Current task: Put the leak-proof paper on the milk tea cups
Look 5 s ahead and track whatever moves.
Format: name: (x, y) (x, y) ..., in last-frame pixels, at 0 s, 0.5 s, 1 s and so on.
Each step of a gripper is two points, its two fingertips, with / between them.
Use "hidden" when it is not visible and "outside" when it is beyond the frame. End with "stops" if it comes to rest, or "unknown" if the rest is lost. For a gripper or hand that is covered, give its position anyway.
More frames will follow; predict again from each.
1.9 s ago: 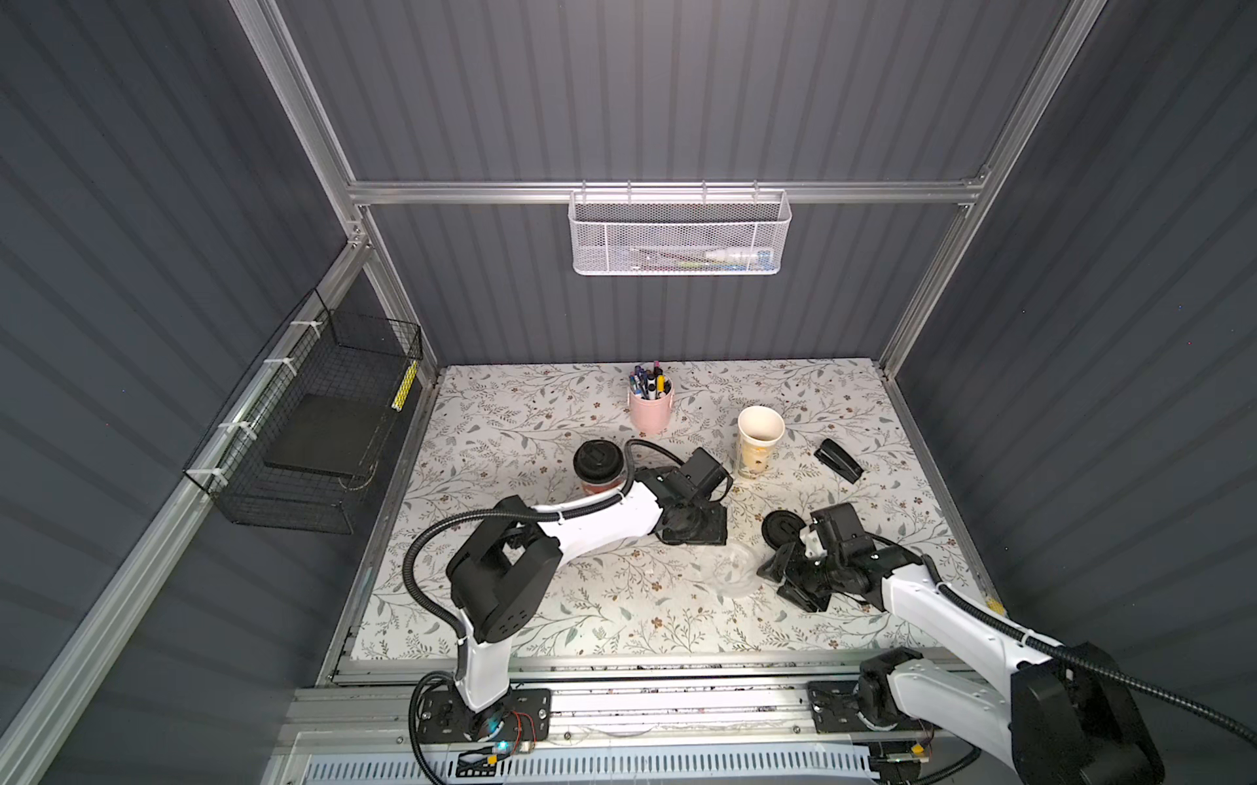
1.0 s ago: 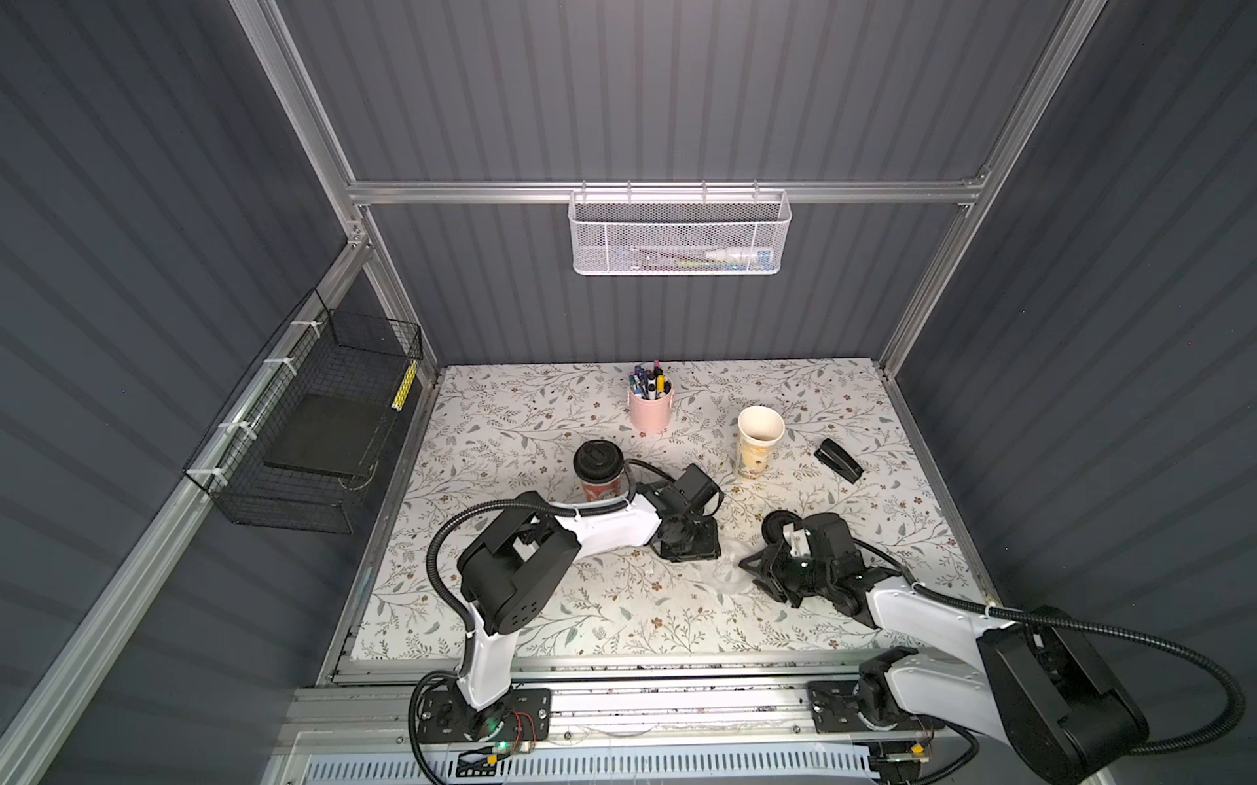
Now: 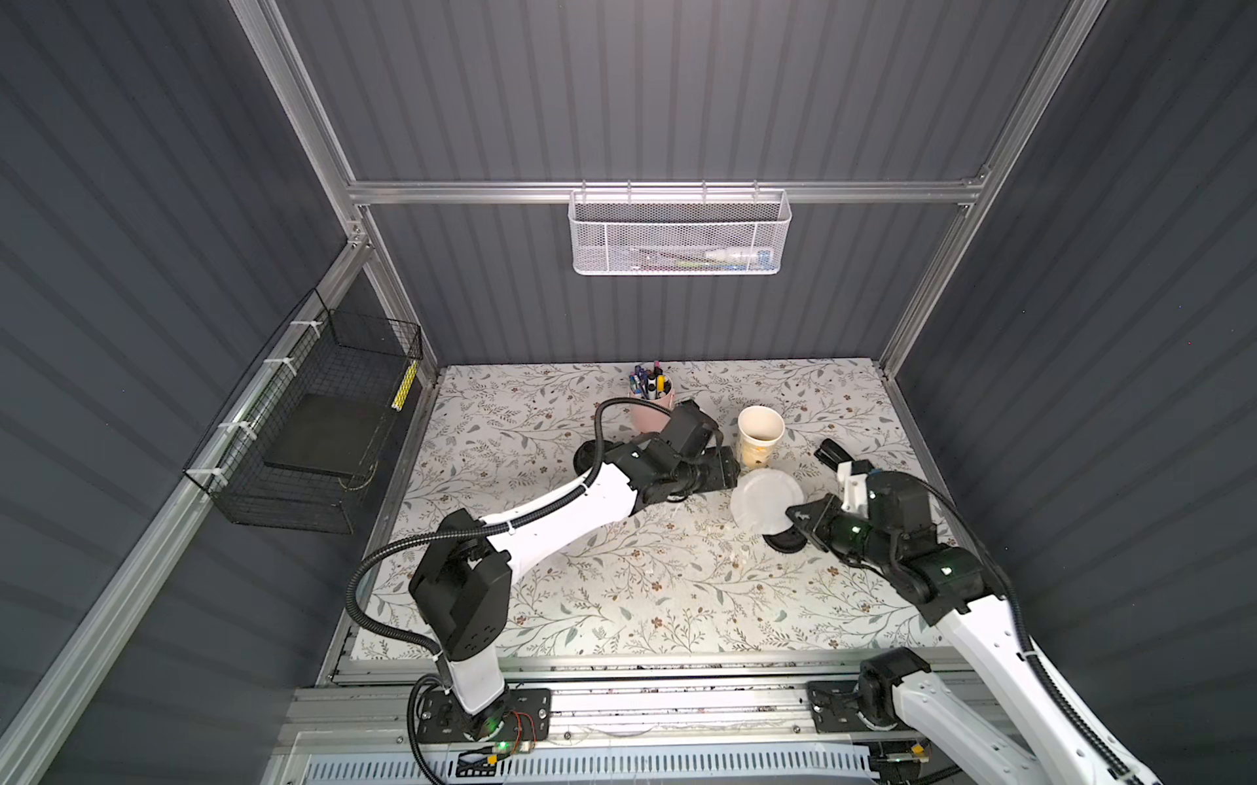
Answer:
translucent round leak-proof paper: (766, 500) (782, 440) (772, 429) (764, 422) stops
robot's left gripper: (703, 472)/(736, 466) (706, 431)/(735, 417) (719, 430)/(747, 414) (717, 430)/(743, 415) (718, 431)/(743, 415) (716, 433)/(742, 418) (697, 429)/(726, 413) (685, 440)/(714, 425) stops
robot's right gripper: (788, 511)/(789, 511) (804, 447)/(804, 447) (786, 421)/(787, 423) (787, 426)/(791, 430) (785, 429)/(789, 433) (784, 426)/(798, 439) (778, 517)/(811, 529) (772, 518)/(809, 532) stops

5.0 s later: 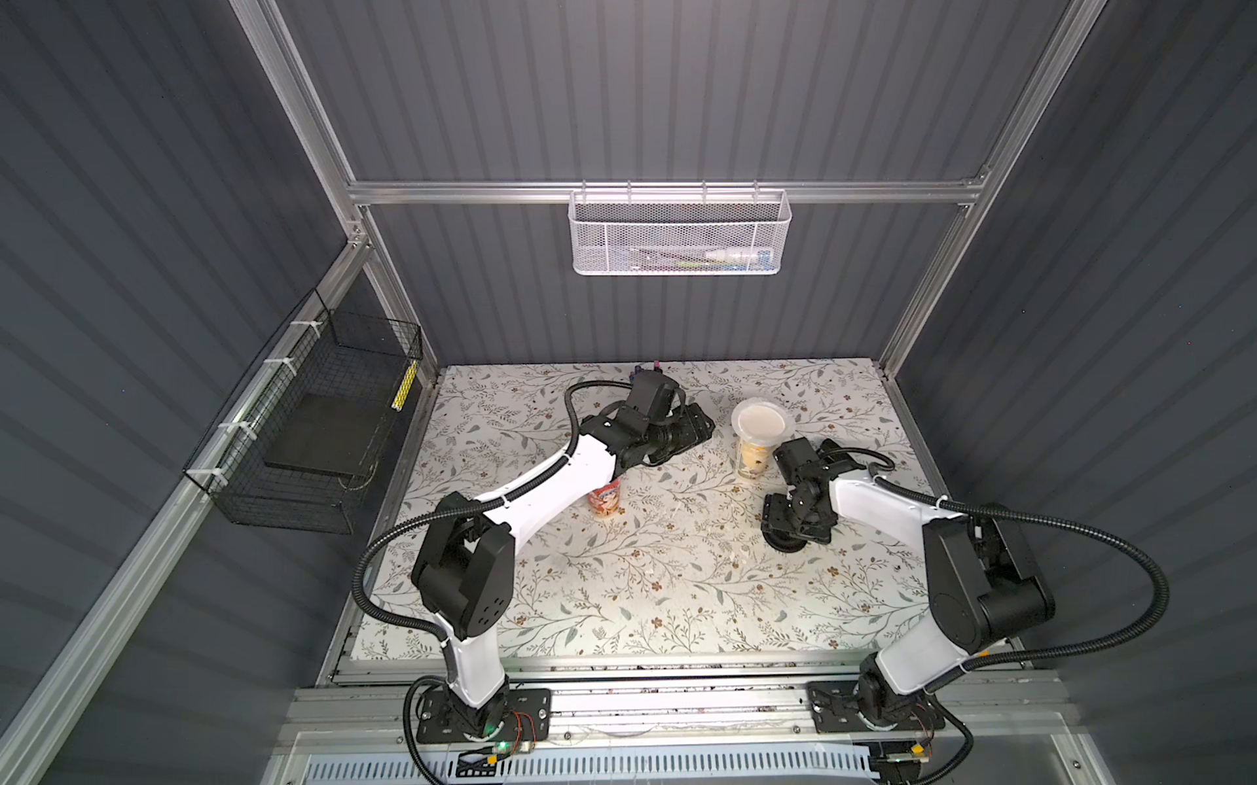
black cup lid: (784, 532) (785, 532) (807, 518) (818, 437) (788, 411) (768, 417) (763, 421) stops
robot's left gripper: (684, 440)/(713, 424) (683, 439)/(712, 424) (686, 436)/(714, 421) (698, 430)/(725, 415) (707, 424)/(733, 410) stops
robot's right gripper: (764, 522)/(800, 531) (765, 519)/(797, 527) (803, 518)/(838, 530) (807, 430)/(845, 435) (770, 402)/(804, 403) (750, 413)/(784, 412) (745, 417)/(778, 415) (744, 420)/(777, 419) stops

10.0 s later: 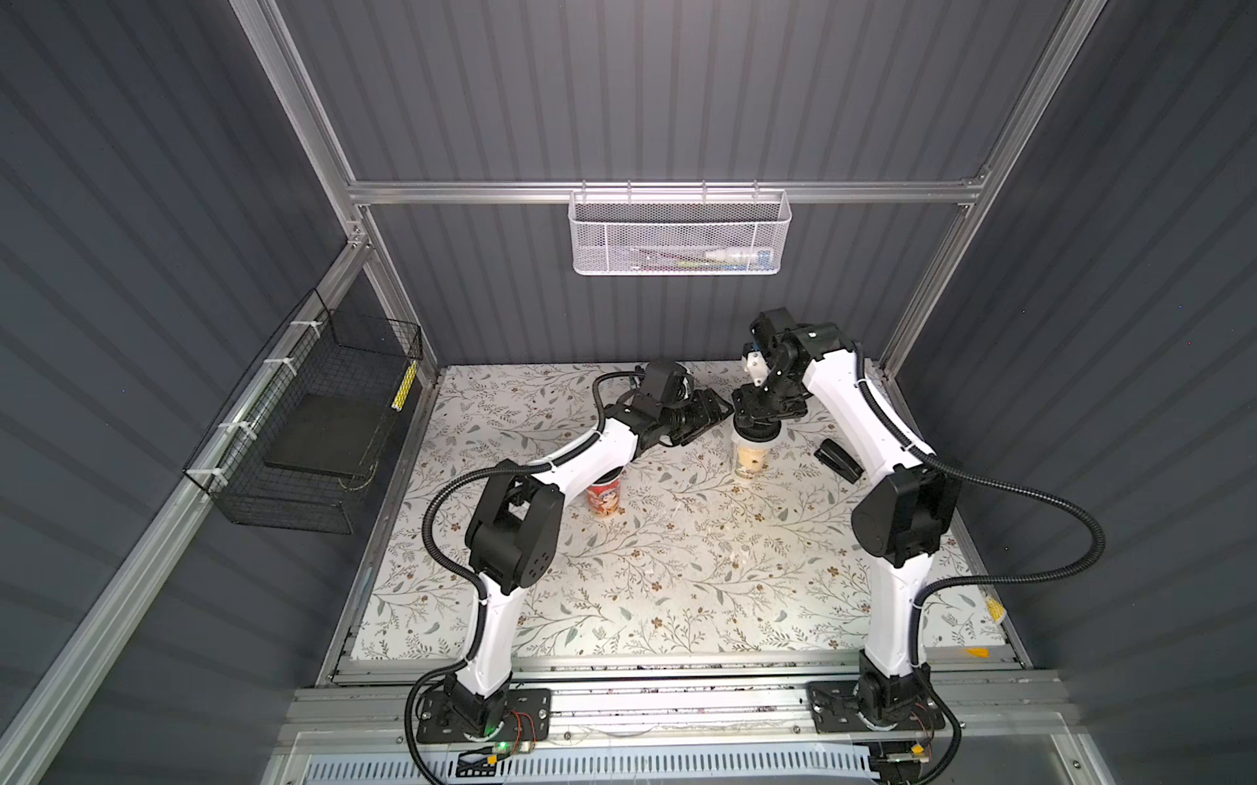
robot's right gripper: (737, 421)/(771, 416) (737, 422)/(773, 416) (739, 423)/(776, 417) (739, 423)/(774, 416) (739, 426)/(773, 417) (739, 428)/(772, 417) (739, 428)/(772, 417) (738, 429)/(774, 418) (742, 419)/(779, 413) (787, 410)/(815, 420) (783, 428)/(795, 436)

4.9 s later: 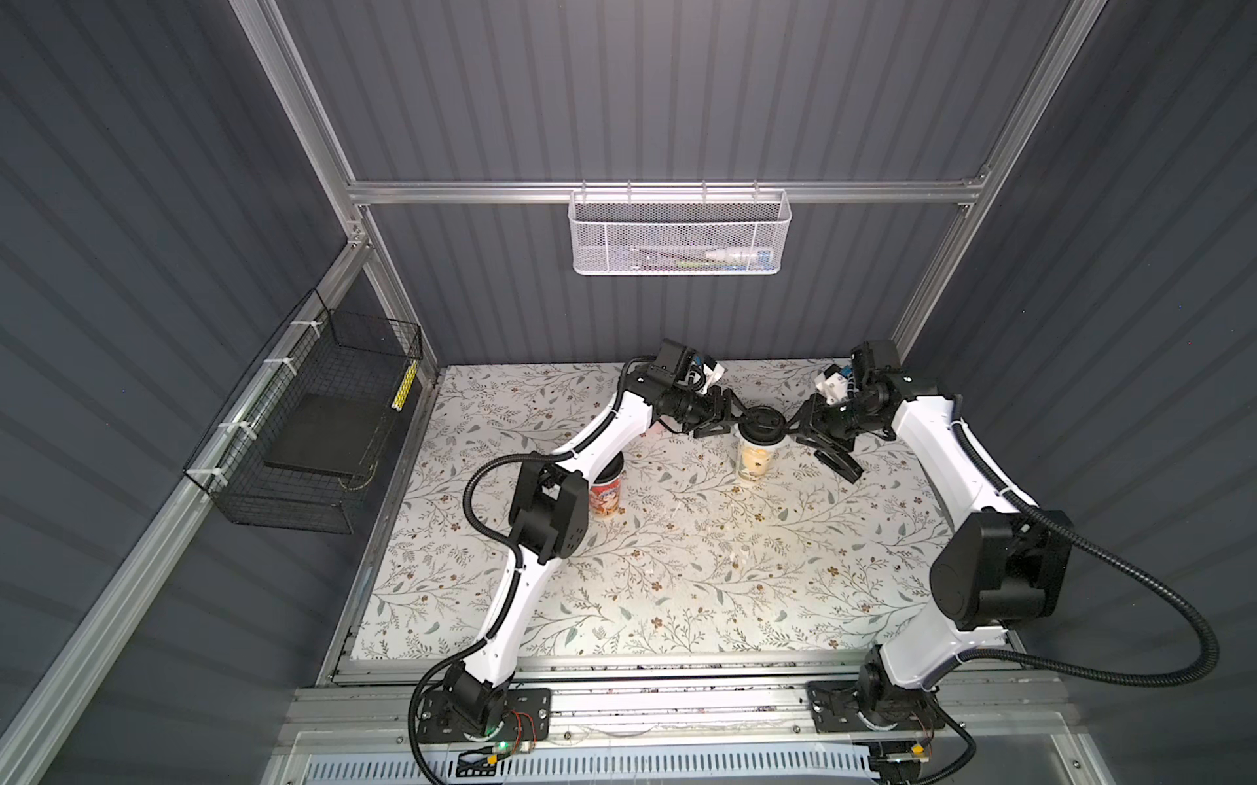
robot's left gripper: (731, 431)/(752, 421) (731, 431)/(752, 421) (731, 431)/(752, 421) (731, 431)/(751, 421) (731, 431)/(751, 420) (727, 425)/(748, 410) (699, 428)/(718, 413) (715, 425)/(735, 410) (720, 431)/(738, 416) (723, 420)/(740, 405) (732, 424)/(746, 412)

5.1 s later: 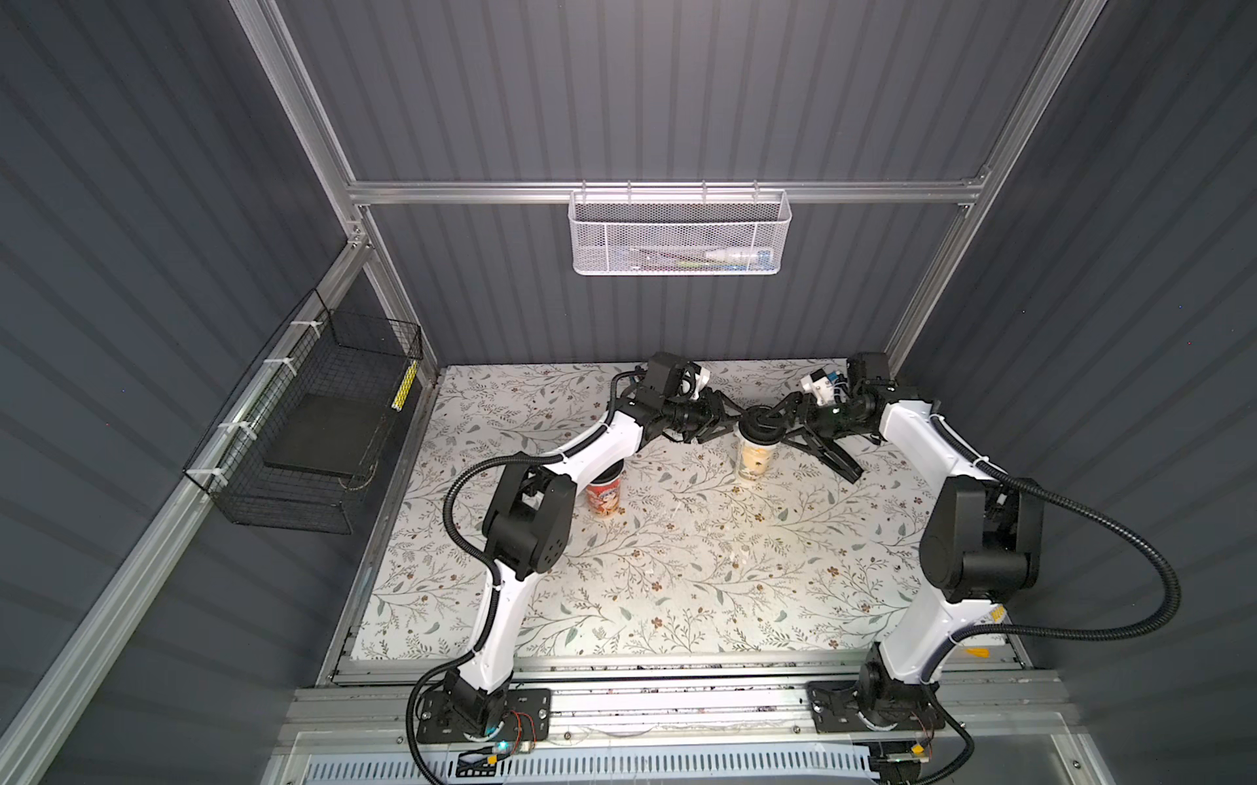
robot's left gripper: (733, 425)/(746, 413) (731, 430)/(746, 416) (731, 426)/(743, 414) (732, 425)/(741, 414) (733, 428)/(742, 418) (736, 430)/(743, 423) (735, 434)/(741, 428) (733, 435)/(741, 428) (725, 427)/(746, 412) (730, 434)/(752, 417) (703, 418)/(732, 404)
robot's right gripper: (763, 419)/(780, 437) (763, 419)/(780, 437) (763, 419)/(780, 437) (763, 419)/(780, 437) (763, 419)/(780, 437) (763, 419)/(780, 437) (763, 420)/(780, 437) (763, 420)/(779, 438) (763, 420)/(780, 437) (766, 413)/(785, 433) (805, 389)/(830, 407)

